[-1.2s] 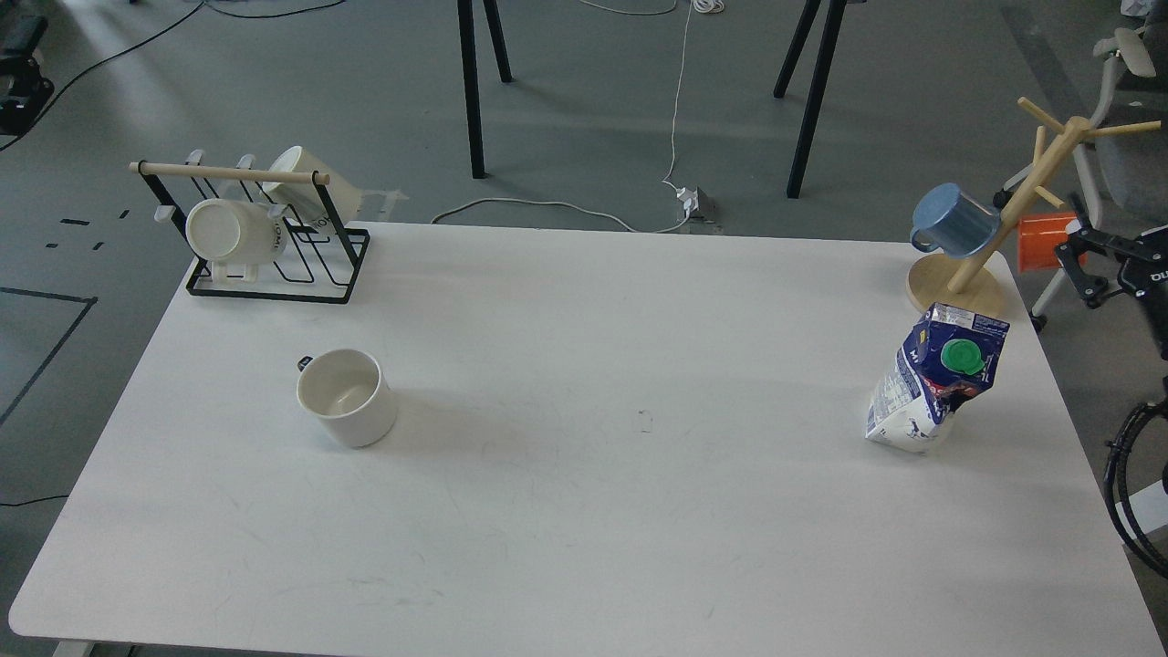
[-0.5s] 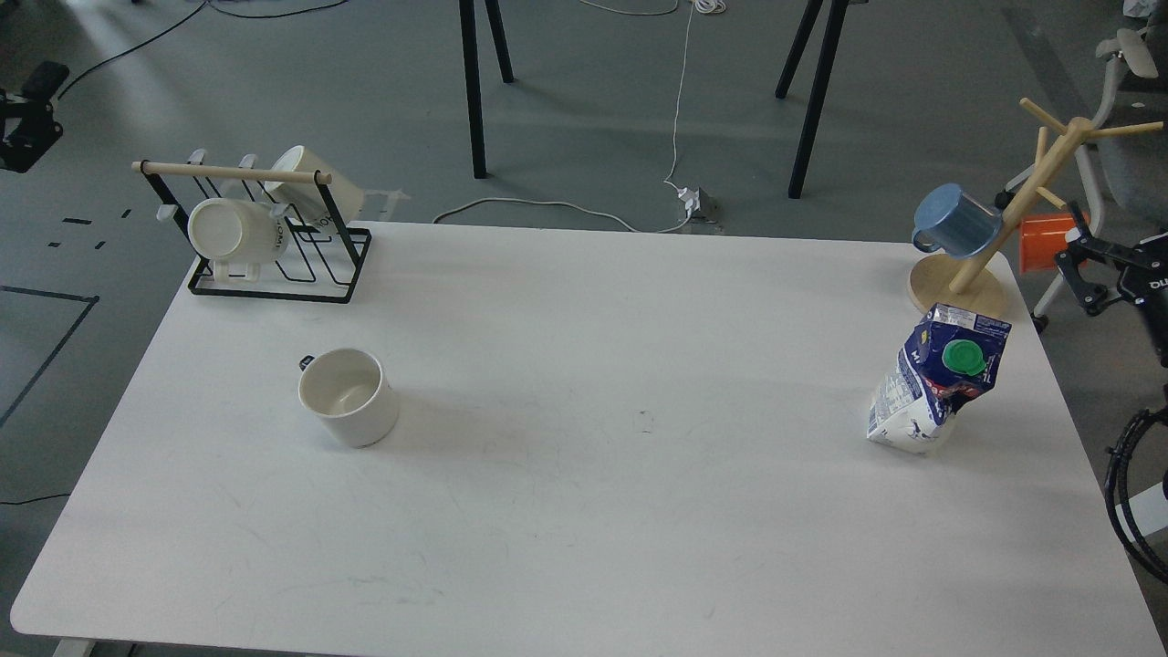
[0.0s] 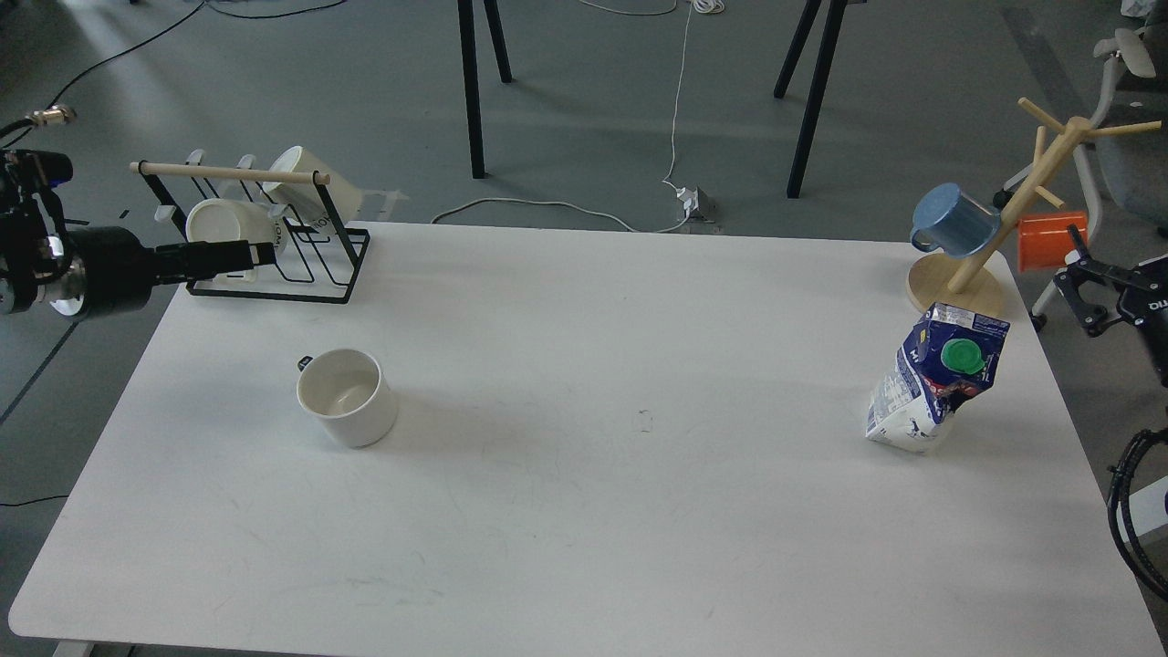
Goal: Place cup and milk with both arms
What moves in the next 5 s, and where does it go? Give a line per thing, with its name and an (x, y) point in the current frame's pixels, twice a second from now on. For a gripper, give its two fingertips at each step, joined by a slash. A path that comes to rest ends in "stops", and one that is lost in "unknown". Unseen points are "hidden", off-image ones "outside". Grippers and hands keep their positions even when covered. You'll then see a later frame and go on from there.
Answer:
white cup with black handle: (347, 396) (347, 396) (347, 396) (394, 380) (485, 383) (615, 425) (588, 472) stops
robot's left gripper: (266, 282)/(208, 287) (331, 390)/(276, 379) (306, 399)/(300, 398) (323, 403)/(323, 403) (487, 368)/(487, 368) (592, 412)/(586, 409) (579, 454)/(557, 441) (564, 365)/(520, 359) (227, 137)/(254, 204) (202, 162)/(234, 229) (206, 197)/(235, 262)
robot's right gripper: outside/(1075, 236) outside/(1077, 245) outside/(1075, 252) outside/(1075, 261) outside/(1079, 268) outside/(1088, 267) outside/(1085, 273) outside/(1090, 272) outside/(1113, 457) (1027, 499)/(943, 522) (990, 430)/(908, 448)

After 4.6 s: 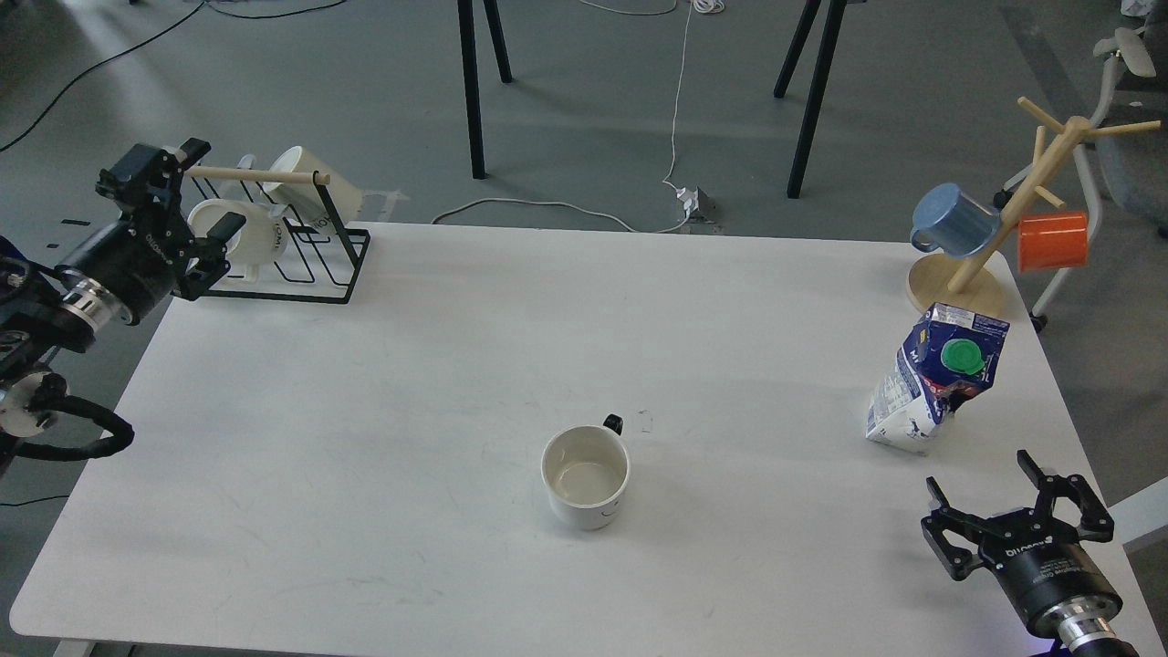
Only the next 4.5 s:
blue and white milk carton: (936, 378) (936, 378) (936, 378) (918, 371) (878, 374) (837, 381) (785, 416) (734, 439) (718, 446) (705, 449)
robot's left gripper: (208, 178)/(238, 244) (206, 203)/(234, 267) (210, 220)/(237, 284) (215, 225)/(242, 288) (211, 227)/(237, 290) stops
robot's right gripper: (1014, 459)/(930, 480) (987, 427)/(905, 443) (951, 396)/(881, 408) (912, 416)/(890, 420) (910, 414)/(889, 418) (834, 423)/(814, 429) (773, 463)/(754, 470) (736, 476)/(717, 485) (728, 486)/(708, 497) (735, 486)/(704, 502)

